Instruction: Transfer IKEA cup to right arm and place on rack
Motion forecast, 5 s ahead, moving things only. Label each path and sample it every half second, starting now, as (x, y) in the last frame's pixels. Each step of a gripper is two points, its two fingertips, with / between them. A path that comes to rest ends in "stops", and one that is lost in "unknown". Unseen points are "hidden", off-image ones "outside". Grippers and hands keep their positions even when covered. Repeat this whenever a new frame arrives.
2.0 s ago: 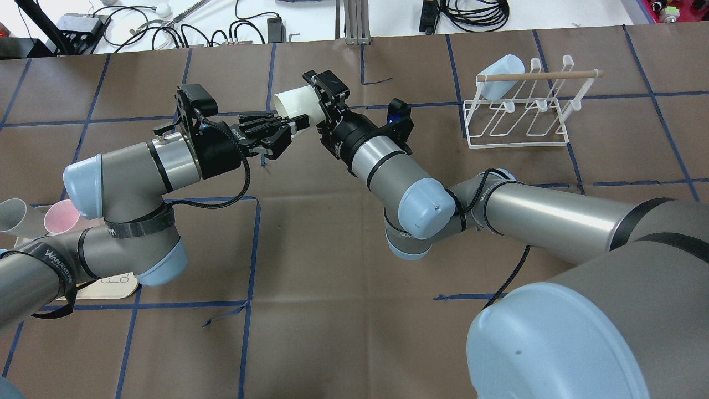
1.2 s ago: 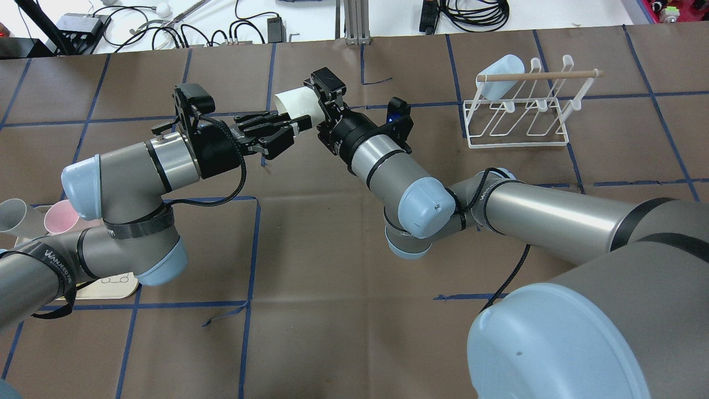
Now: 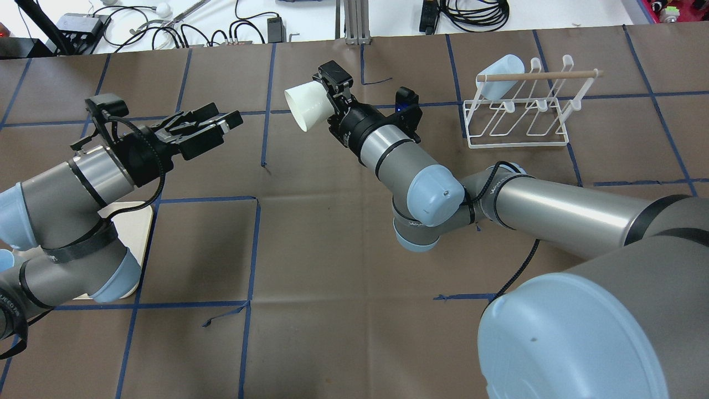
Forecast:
white cup: (310, 104) (354, 89) (406, 72) (472, 38) (539, 17) (569, 19) (589, 22) (582, 33) (575, 43) (569, 54) (563, 65)
robot's left gripper: (217, 106)/(239, 113) (181, 69)/(199, 62) (184, 49)/(207, 28) (196, 64)/(228, 36) (181, 114)/(226, 92) (133, 123)/(190, 115) (138, 143)/(196, 138) (151, 147)/(207, 143) (155, 143)/(211, 140) (158, 129)/(213, 125) (159, 131)/(214, 128)
robot's right gripper: (316, 72)/(320, 97) (350, 57)/(362, 75) (391, 48)/(411, 53) (451, 18)/(476, 14) outside outside outside (570, 11)/(597, 5) (560, 24)/(586, 19) (556, 31)/(582, 26) (552, 35)/(588, 29)

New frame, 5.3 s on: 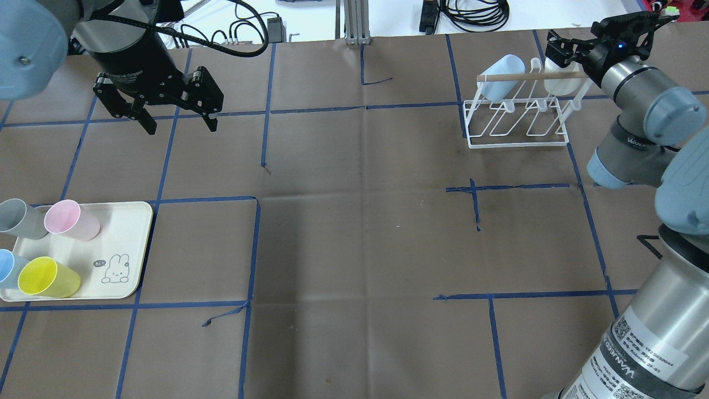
robot's right gripper: (552, 33)/(593, 26) (564, 10)/(607, 2) outside (560, 49)/(601, 53) (554, 107)/(601, 111) (523, 121)/(574, 120) (459, 138)/(512, 134) (466, 144)/(522, 143) stops

